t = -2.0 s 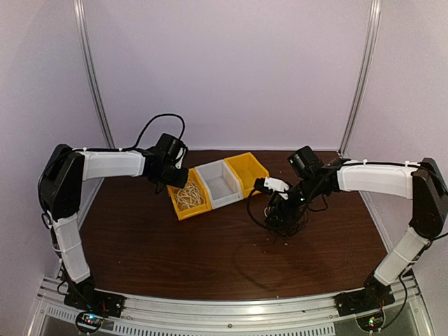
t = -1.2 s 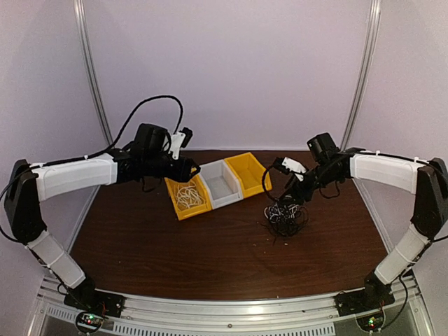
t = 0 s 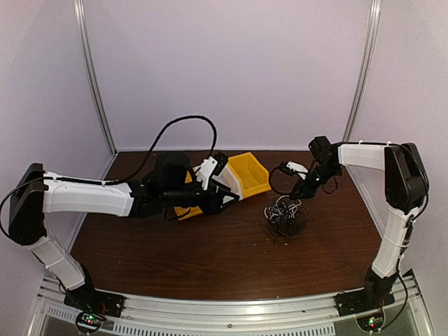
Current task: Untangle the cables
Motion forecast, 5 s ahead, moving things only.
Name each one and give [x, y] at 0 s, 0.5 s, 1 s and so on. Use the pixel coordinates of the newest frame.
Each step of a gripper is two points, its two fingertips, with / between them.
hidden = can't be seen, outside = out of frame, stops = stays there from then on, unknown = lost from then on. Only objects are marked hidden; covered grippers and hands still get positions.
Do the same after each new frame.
long white cable: [283, 207] [283, 207] [284, 204] [283, 193] [281, 172] [296, 140] [313, 123] [317, 130] [301, 174] [283, 199] [275, 203]
black cable bundle: [286, 220] [286, 220] [287, 220] [286, 221] [284, 223] [281, 227] [278, 230] [276, 231] stops
thin black cable: [282, 216] [282, 216] [282, 216] [282, 216] [279, 218] [274, 222] [270, 227] [265, 229] [256, 225] [251, 219] [252, 225]
purple cable: [279, 216] [279, 216] [279, 215] [278, 215] [273, 218] [267, 226] [264, 233] [259, 236] [249, 238] [238, 241] [240, 249]
robot's left gripper: [230, 191]/[238, 199] [230, 196]/[239, 203] [231, 196]/[239, 203] [245, 192]/[253, 202] [280, 185]/[287, 194] [291, 192]/[293, 195] [275, 213]/[280, 219] [268, 218]/[271, 221] [254, 195]/[254, 196] [258, 186]/[258, 186] [256, 199]/[256, 199]
robot's right gripper: [291, 198]/[292, 196] [289, 199]/[291, 195] [289, 198]/[289, 197] [285, 174]/[285, 174] [274, 138]/[274, 138] [301, 57]/[301, 57] [341, 10]/[341, 10] outside [339, 116]/[339, 116] [298, 177]/[299, 173] [276, 209]/[278, 198]

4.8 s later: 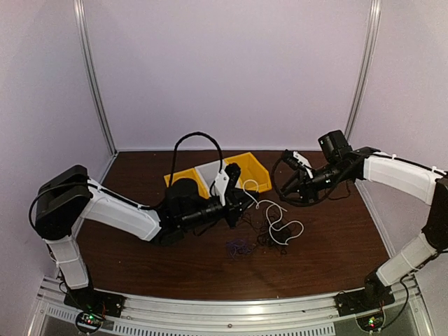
long white cable: [274, 213] [276, 180] [277, 147] [279, 129] [349, 99] [310, 136] [296, 142] [284, 148] [287, 144] [279, 149] [273, 161]
thin black cable: [252, 223] [251, 228] [249, 232] [249, 233] [248, 232] [243, 230] stops
purple cable: [239, 248] [240, 251] [241, 254] stops
robot's left gripper: [257, 194]/[258, 194] [256, 197]/[256, 198] [254, 219]/[256, 221] [252, 231]/[254, 232] [250, 234]/[251, 235] [247, 203]/[255, 214] [250, 165]/[264, 182] [227, 230]/[242, 253] [207, 230]/[221, 255] [237, 158]/[254, 182] [269, 143]/[278, 165]
robot's right gripper: [280, 199]/[281, 191] [272, 212]/[273, 208] [283, 111]/[283, 110] [304, 44]/[304, 44] outside [328, 56]/[328, 56] [291, 84]/[291, 84] [294, 79]/[294, 79] [298, 69]/[298, 69] [290, 74]/[290, 74] [281, 84]/[281, 84]

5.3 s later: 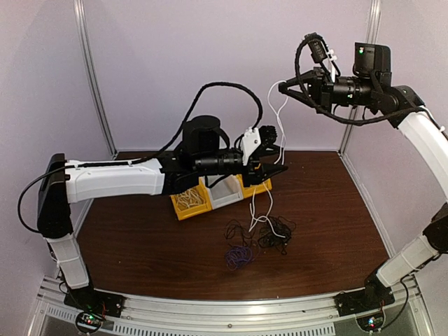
long white cable: [270, 169] [239, 154] [202, 160] [191, 167] [185, 172] [188, 183] [190, 193] stops
robot's left gripper: [282, 152]/[287, 168] [270, 161]/[270, 161] [216, 119]/[217, 119] [196, 121]/[196, 121] [191, 122]/[192, 122] [195, 161]/[195, 161] [195, 179]/[195, 179] [194, 190]/[195, 190] [186, 182]/[195, 185] [164, 161]/[179, 164] [175, 167]/[183, 171]
robot's right gripper: [279, 89]/[279, 89] [282, 89]/[282, 89] [285, 145]/[289, 137] [292, 174]/[296, 167] [290, 189]/[294, 181] [290, 191]/[294, 182] [290, 195]/[293, 187] [290, 197]/[293, 189] stops

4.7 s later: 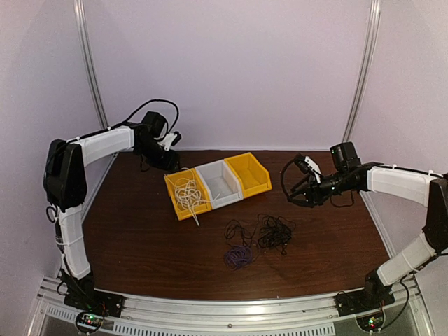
robot's left gripper: [169, 167]/[181, 170] [177, 166]/[184, 170] [181, 168]/[184, 170] [180, 163]/[180, 163] [183, 183]/[183, 183] [178, 178]/[186, 180] [164, 172]/[178, 176] [172, 224]/[186, 224] [188, 221]/[189, 221] [193, 183]/[193, 183] [182, 192]/[182, 192]
robot's right gripper: [288, 199]/[291, 191] [288, 200]/[291, 193] [287, 201]/[291, 194] [286, 203]/[289, 196] [284, 206]/[287, 199] [284, 205]/[287, 198] [282, 208]/[285, 200] [280, 211]/[282, 203] stops

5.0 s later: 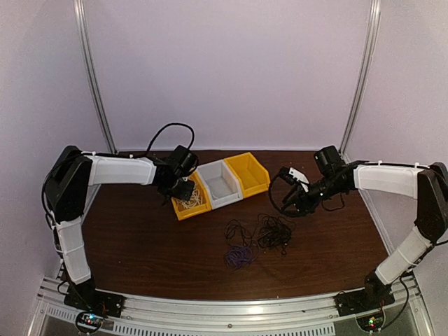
long white cable: [190, 194] [190, 190] [188, 186] [186, 184] [186, 184] [187, 186] [188, 189] stops
robot's left gripper: [182, 192]/[182, 192] [184, 192]/[192, 195] [163, 146]/[176, 148] [155, 156]/[168, 157] [160, 163]/[169, 163] [169, 167]/[169, 167] [186, 178]/[186, 178] [180, 189]/[184, 188] [169, 175]/[178, 173] [157, 179]/[169, 175] [151, 173]/[163, 170]
robot's right gripper: [280, 212]/[283, 203] [281, 212]/[283, 203] [247, 180]/[250, 171] [220, 190]/[224, 182] [212, 186]/[216, 180] [207, 179]/[208, 179] [195, 186]/[195, 186] [185, 188]/[185, 188] [188, 188]/[188, 188] [186, 188]/[189, 186] [199, 199]/[206, 192]

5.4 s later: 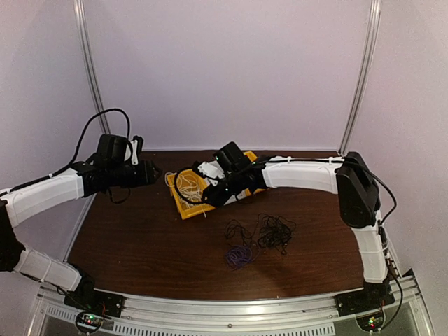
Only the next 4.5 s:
thin black cable: [241, 232] [241, 232] [241, 232] [242, 218] [248, 188] [257, 153] [260, 166] [258, 179] [258, 181] [256, 171]
robot's left gripper: [150, 175]/[162, 173] [185, 184]/[195, 188] [191, 194]/[201, 198] [212, 208]/[221, 218] [262, 188]/[268, 197] [263, 176]/[266, 181] [233, 179]/[250, 195] [238, 150]/[258, 168] [259, 160]/[263, 163] [260, 136]/[260, 136]
robot's right gripper: [205, 200]/[212, 193] [247, 205]/[254, 194] [245, 237]/[248, 229] [241, 212]/[241, 212] [246, 152]/[246, 152] [265, 105]/[265, 105] [266, 105]/[266, 105] [260, 129]/[260, 129] [259, 132]/[259, 132] [281, 169]/[284, 157]

